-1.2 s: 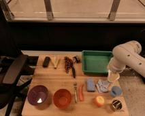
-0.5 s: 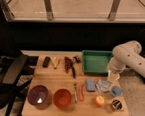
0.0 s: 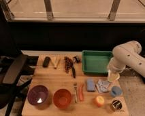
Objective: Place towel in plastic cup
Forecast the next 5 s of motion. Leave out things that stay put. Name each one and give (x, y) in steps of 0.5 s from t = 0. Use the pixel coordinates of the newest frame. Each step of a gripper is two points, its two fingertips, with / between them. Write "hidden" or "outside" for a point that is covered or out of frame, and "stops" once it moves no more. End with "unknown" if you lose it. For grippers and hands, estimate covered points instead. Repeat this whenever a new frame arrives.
light blue towel: (103, 86) (103, 86) (103, 86) (103, 86) (103, 86) (103, 86) (103, 86) (103, 86) (102, 86) (102, 86) (105, 82)
robot's right gripper: (111, 81)/(108, 68) (111, 81)/(108, 68) (111, 81)/(108, 68) (109, 79)/(106, 66) (106, 80)/(103, 68) (105, 82)/(102, 69) (103, 87)/(99, 75) (103, 90)/(101, 78) (102, 91)/(100, 80) (101, 91)/(100, 82) (100, 86)/(100, 85)

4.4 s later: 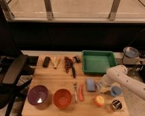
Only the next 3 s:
light blue towel: (102, 86) (105, 83) (107, 79) (110, 78) (116, 86) (118, 90) (118, 91)
robot's right gripper: (101, 92)/(100, 81) (100, 87)/(100, 85) (101, 81)/(101, 80) (106, 76)/(106, 75) (115, 82)/(115, 81) (116, 92)/(115, 85) (117, 96)/(115, 83)

